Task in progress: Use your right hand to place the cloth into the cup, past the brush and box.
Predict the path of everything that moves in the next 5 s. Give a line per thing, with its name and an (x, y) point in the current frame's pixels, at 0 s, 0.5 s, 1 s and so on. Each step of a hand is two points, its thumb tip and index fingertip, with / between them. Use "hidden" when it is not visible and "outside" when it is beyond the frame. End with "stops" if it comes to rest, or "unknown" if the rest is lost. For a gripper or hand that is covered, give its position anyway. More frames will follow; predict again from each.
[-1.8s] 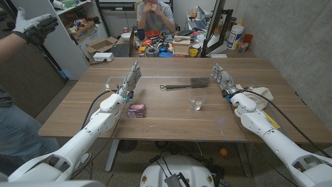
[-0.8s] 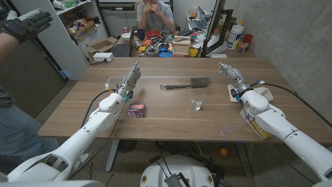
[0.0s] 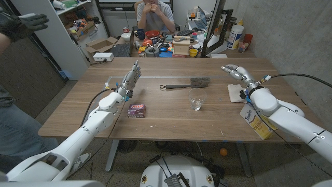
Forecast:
right robot hand: (222, 68)/(225, 66) (225, 74)/(230, 69) (230, 81)/(235, 73) (233, 85)/(240, 77) (235, 88)/(243, 82) (238, 91)/(245, 87) (240, 94)/(245, 91) (239, 96)/(245, 93) (240, 99)/(245, 94) (243, 98)/(246, 95) (243, 97)/(245, 93)
gloved human hand on the right: (35, 15)/(46, 16) (40, 26)/(47, 21) (43, 35)/(51, 28) (49, 41)/(57, 33) (56, 47)/(64, 38) (62, 53)/(70, 45) (64, 58)/(73, 52) (62, 65)/(74, 57) (60, 69)/(73, 62) (59, 66)/(69, 63) (56, 60)/(63, 58)
bare human hand on the left: (149, 4)/(150, 2) (149, 5)/(150, 3) (153, 8)/(155, 6) (154, 9)/(156, 7) (155, 10)/(156, 8) (155, 10)/(156, 9) (154, 10)/(156, 9) (151, 7)/(153, 5) (149, 4)/(151, 2) (151, 3)/(153, 0) (155, 4)/(155, 0)
bare human hand on the right: (154, 5)/(151, 4) (154, 5)/(151, 5) (159, 2)/(157, 1) stops

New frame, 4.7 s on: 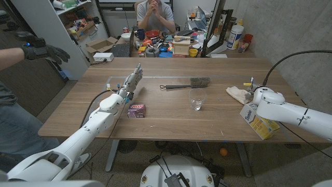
cream cloth: (247, 97) (242, 97) (239, 92) (238, 85) (233, 80) (226, 80) (214, 80) (203, 81) (194, 82) (189, 86) (189, 89)
right robot hand: (245, 97)/(246, 95) (242, 96)/(244, 92) (240, 90)/(242, 86) (241, 82)/(242, 77) (238, 76)/(237, 71) (231, 76)/(228, 70) (220, 76)/(216, 70) (210, 76)/(206, 70) (200, 76)/(196, 71) (196, 81)/(191, 76) (195, 85)/(192, 79)
gloved human hand on the right: (59, 63)/(67, 61) (54, 58)/(61, 56) (49, 46)/(55, 45) (32, 35)/(38, 35) (12, 29)/(19, 28) outside outside outside outside outside outside
bare human hand on the left: (154, 4)/(156, 1) (156, 4)/(155, 0) (159, 4)/(158, 0) (156, 24)/(160, 26) (150, 31)/(153, 33) (151, 31)/(154, 33) (153, 31)/(155, 33) stops
bare human hand on the right: (155, 4)/(153, 1) (157, 4)/(156, 0) (160, 4)/(160, 0) (154, 23)/(151, 25) (168, 31)/(168, 34) (168, 31)/(168, 34) (167, 31)/(167, 34) (169, 31)/(168, 34) stops

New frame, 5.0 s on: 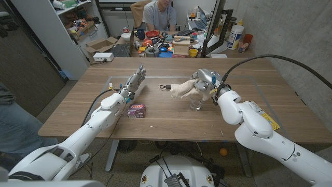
cream cloth: (189, 89) (193, 93) (195, 96) (194, 97) (192, 97) (190, 96) (189, 95) (190, 95) stops
left robot hand: (142, 64)/(145, 70) (144, 64)/(147, 69) (145, 64)/(149, 69) (146, 63)/(150, 69) (146, 63)/(150, 69) (148, 63)/(152, 68) (149, 63)/(154, 68) (151, 63)/(155, 68) (151, 63)/(156, 68) (150, 63)/(155, 68) (147, 61)/(152, 66)
right robot hand: (195, 85)/(192, 79) (198, 89)/(195, 84) (199, 92)/(195, 87) (197, 94)/(193, 88) (193, 95)/(189, 89) (192, 94)/(189, 87) (190, 93)/(188, 85) (189, 92)/(189, 83) (190, 87)/(189, 77) (190, 79)/(190, 71) (187, 72)/(189, 64)

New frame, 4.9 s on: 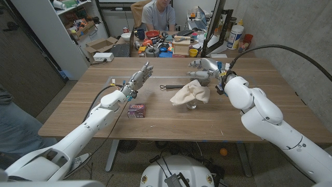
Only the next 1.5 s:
left robot hand: (148, 61)/(153, 66) (143, 59)/(149, 64) (138, 57)/(144, 61) (133, 55)/(140, 58)
right robot hand: (187, 73)/(189, 65) (187, 68)/(189, 60) (187, 62)/(190, 55) (187, 57)/(190, 50)

